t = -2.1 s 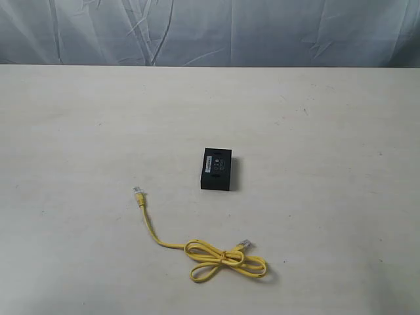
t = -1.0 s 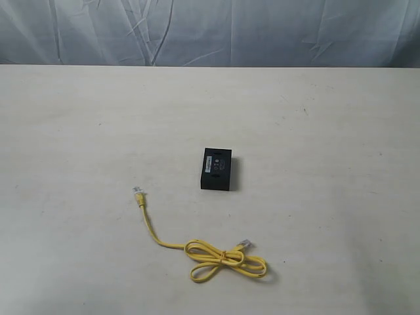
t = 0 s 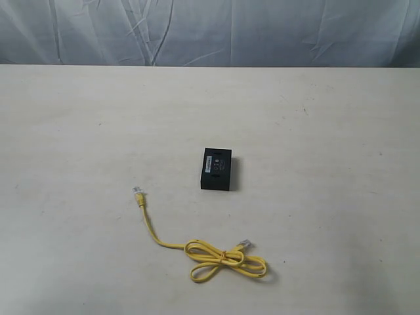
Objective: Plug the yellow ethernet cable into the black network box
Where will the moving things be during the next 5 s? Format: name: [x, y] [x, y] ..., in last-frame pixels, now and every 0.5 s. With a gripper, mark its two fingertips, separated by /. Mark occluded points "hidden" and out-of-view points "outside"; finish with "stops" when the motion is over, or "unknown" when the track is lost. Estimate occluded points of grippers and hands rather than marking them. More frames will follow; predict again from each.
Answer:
yellow ethernet cable: [211, 251] [211, 251] [211, 251] [211, 251] [211, 251] [213, 252] [220, 239] [245, 217] [293, 212] [330, 208] [328, 206]
robot's right gripper: outside [344, 181]/[344, 181] [185, 206]/[185, 206] [130, 216]/[130, 216] [138, 213]/[146, 209] [136, 219]/[154, 210] [148, 220]/[150, 219] [221, 150]/[222, 149] [274, 183]/[276, 182] [264, 201]/[265, 200] [258, 206]/[259, 204]

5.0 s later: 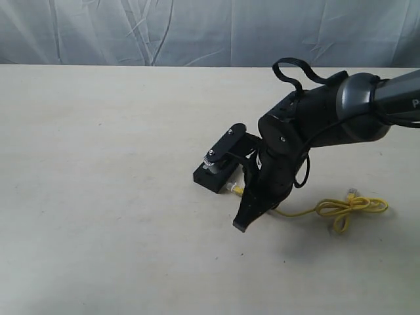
yellow ethernet cable: [328, 206] [323, 203] [319, 199] [315, 196] [316, 198] [316, 202] [331, 202] [332, 203] [330, 205] [327, 200] [328, 198]
robot's left gripper: outside outside outside outside outside [3, 105]/[4, 105] [151, 113]/[152, 113] [199, 147]/[199, 147] [202, 170]/[202, 170] stops
robot's right gripper: [258, 206]/[259, 204] [253, 198]/[254, 196] [244, 188]/[245, 187] [244, 187]/[245, 186] [244, 190]/[246, 189] [245, 197]/[246, 196] [264, 195]/[265, 194] [262, 192]/[263, 191] [261, 199]/[262, 197] [257, 195]/[258, 193] [259, 196]/[260, 194]

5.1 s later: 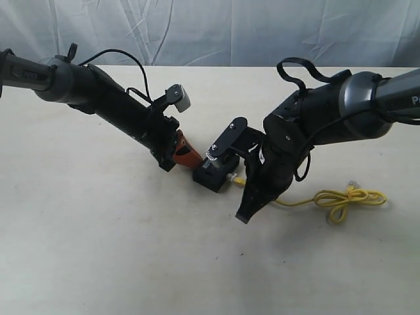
yellow ethernet cable: [328, 198] [327, 196] [326, 193] [325, 191] stops
robot's left gripper: [204, 168]/[204, 168] [204, 168]/[204, 168] [204, 168]/[204, 168] [204, 168]/[204, 168] [203, 168]/[203, 168] [203, 168]/[203, 168] [179, 140]/[179, 140] [51, 92]/[51, 92] outside stops
robot's right gripper: [258, 195]/[259, 194] [258, 197]/[259, 195] [257, 197]/[258, 195] [257, 195]/[258, 193] [254, 190]/[254, 188] [248, 192]/[253, 184] [253, 174]/[259, 169] [334, 143]/[335, 143] [366, 129]/[366, 129] outside outside

